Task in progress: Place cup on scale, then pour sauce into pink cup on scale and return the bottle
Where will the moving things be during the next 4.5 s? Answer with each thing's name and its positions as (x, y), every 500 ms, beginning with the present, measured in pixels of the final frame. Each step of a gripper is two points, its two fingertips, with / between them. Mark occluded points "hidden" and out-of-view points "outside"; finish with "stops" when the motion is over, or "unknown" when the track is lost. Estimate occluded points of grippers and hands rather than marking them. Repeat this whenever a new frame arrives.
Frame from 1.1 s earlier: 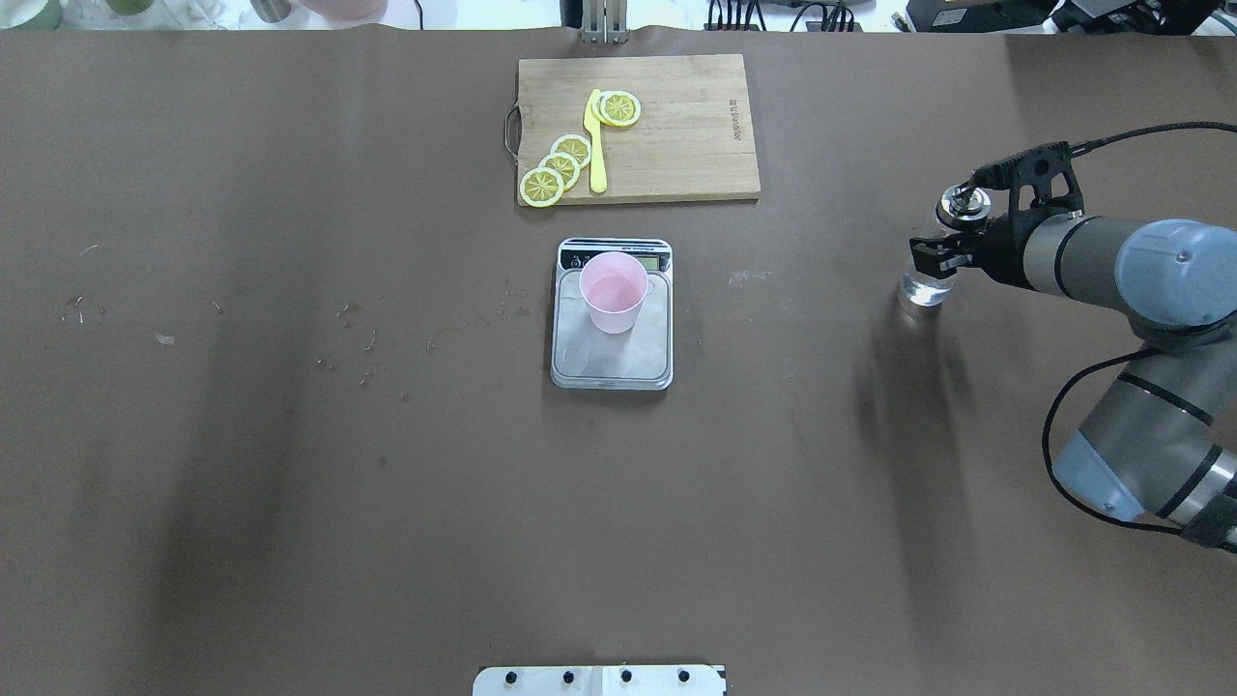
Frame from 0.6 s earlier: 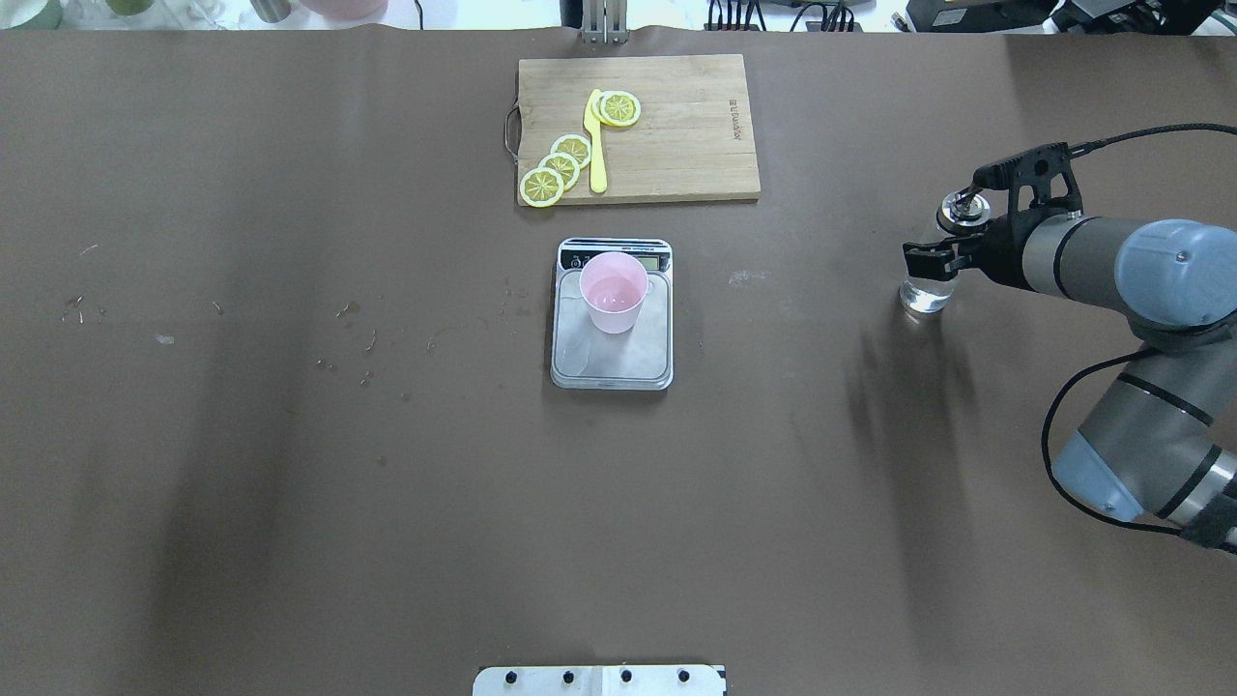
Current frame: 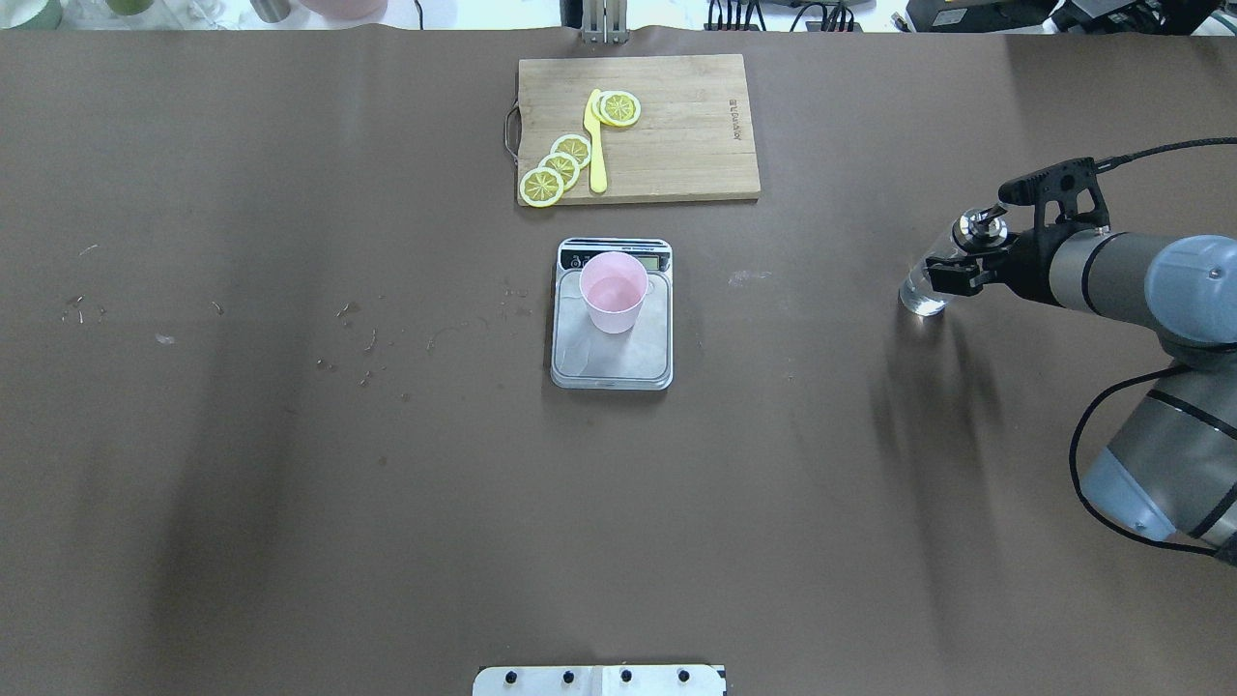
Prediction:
robot's right gripper: (931, 266)/(995, 243) (947, 289)/(1013, 264) (991, 331)/(1056, 305) (1118, 332)/(1182, 310) (1211, 262)/outside (1220, 184)/outside (1233, 137)/outside outside outside outside

